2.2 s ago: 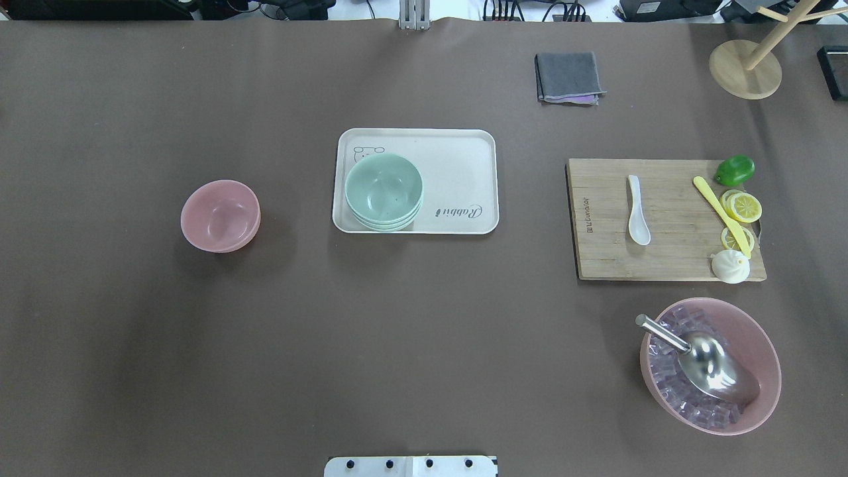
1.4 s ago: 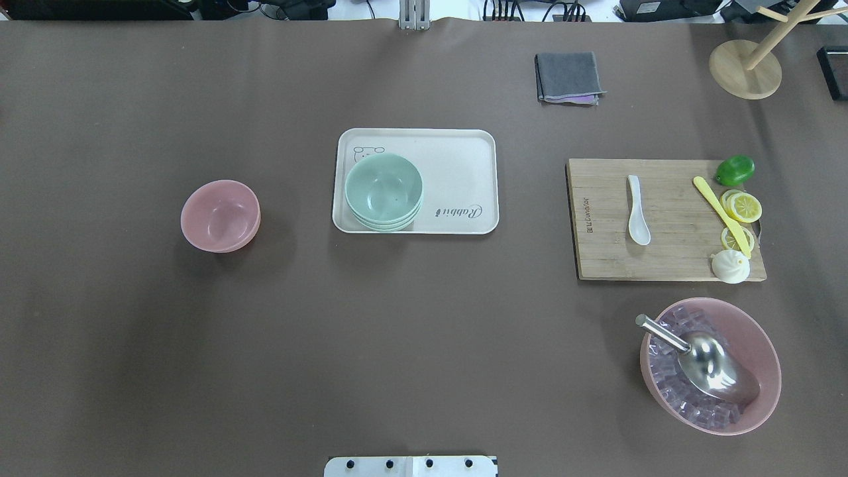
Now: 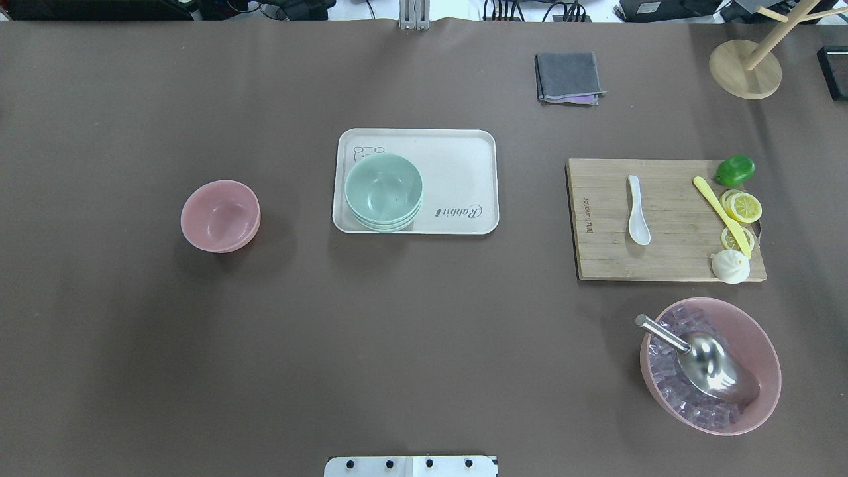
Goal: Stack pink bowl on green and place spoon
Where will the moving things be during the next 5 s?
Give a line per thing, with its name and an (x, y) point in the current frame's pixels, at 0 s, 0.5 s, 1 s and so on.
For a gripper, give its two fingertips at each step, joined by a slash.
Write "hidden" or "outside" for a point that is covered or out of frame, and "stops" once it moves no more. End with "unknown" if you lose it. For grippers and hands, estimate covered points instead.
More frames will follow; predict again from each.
small pink bowl: (221, 216) (221, 216) (221, 216) (221, 216) (221, 216) (224, 215) (227, 213) (232, 203) (239, 184) (262, 161) (295, 132)
robot's left gripper: outside outside (62, 163)/(108, 154) (121, 199)/(167, 194) (158, 209)/(201, 204) (182, 211)/(195, 210) (192, 214)/(194, 214) (193, 207)/(194, 207) (204, 192)/(205, 191) (222, 175)/(224, 174) (265, 144)/(267, 143)
robot's right gripper: outside outside outside outside outside outside outside outside (795, 125)/(845, 127) (668, 141)/(719, 146) (621, 173)/(667, 176)

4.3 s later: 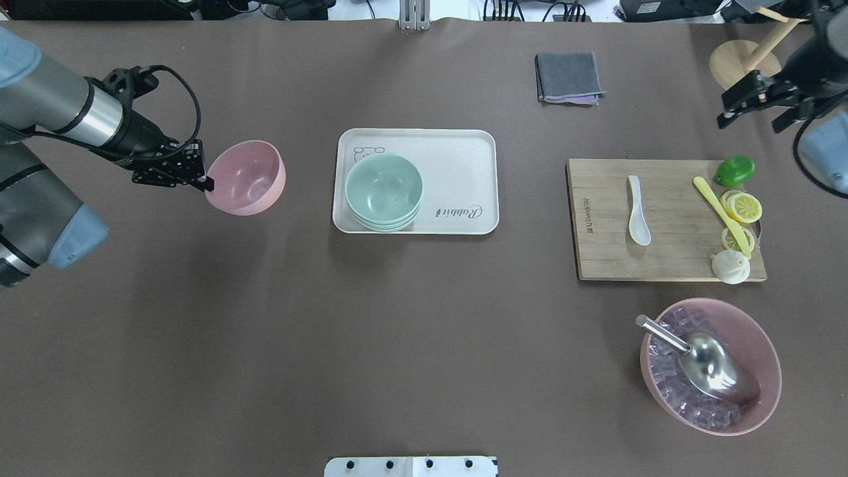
small pink bowl: (245, 178) (280, 144) (310, 121) (312, 122) (315, 123) (317, 124) (325, 131) (349, 152) (371, 167) (377, 173) (381, 176)
robot's left gripper: (209, 186)/(211, 186) (247, 157)/(249, 156) (271, 141)/(273, 140) (275, 141)/(276, 140) (275, 142)/(277, 141) (277, 144)/(278, 143) (282, 147)/(283, 146) (314, 171)/(316, 170) (331, 181)/(332, 180) (338, 185)/(339, 185) (343, 190)/(345, 189)
robot's right gripper: (723, 125)/(774, 128) (630, 161)/(679, 166) (617, 182)/(662, 184) (613, 199)/(653, 200) (621, 201)/(646, 203) (631, 202)/(639, 202) (629, 185)/(637, 186) (627, 180)/(635, 180) stops

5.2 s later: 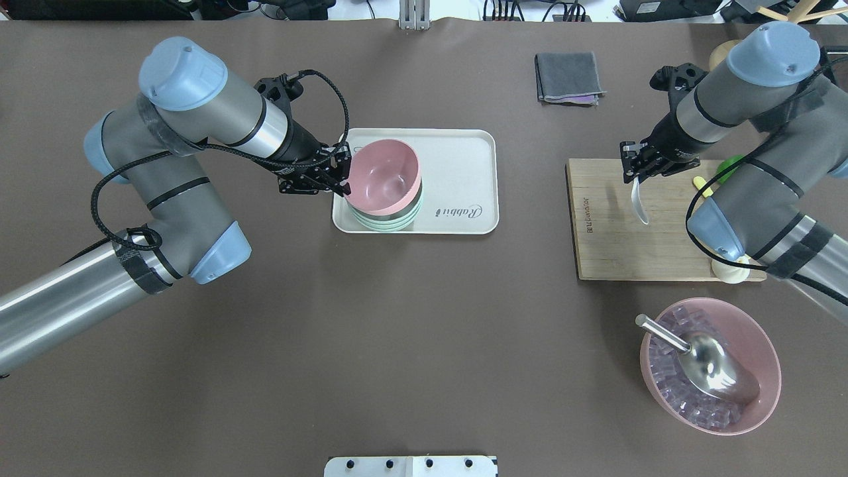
white ceramic spoon: (639, 197) (639, 197) (638, 197) (630, 190) (596, 164) (499, 166) (430, 176) (394, 172) (388, 171) stops
robot's left gripper: (344, 190)/(346, 189) (346, 189)/(348, 188) (336, 189)/(357, 180) (318, 182)/(359, 163) (250, 138)/(294, 111) (161, 128)/(205, 104) (136, 137)/(180, 115) stops
robot's right gripper: (625, 179)/(633, 180) (625, 179)/(633, 180) (625, 179)/(633, 180) (620, 175)/(628, 176) (590, 140)/(598, 143) (487, 147)/(496, 150) (426, 155)/(434, 158) (393, 151)/(401, 154) (388, 151)/(396, 154) (367, 146)/(404, 158) (371, 136)/(421, 153)

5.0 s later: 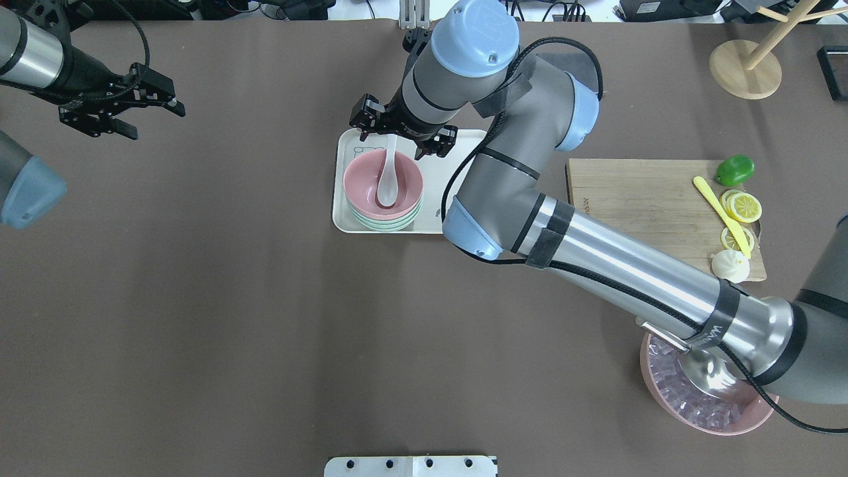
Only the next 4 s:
robot's left gripper: (135, 133)/(180, 113) (64, 108)/(112, 91) outside outside outside outside outside stops
robot's right gripper: (367, 137)/(417, 154) (517, 138)/(571, 140) (692, 142)/(747, 129) (841, 141)/outside outside stops

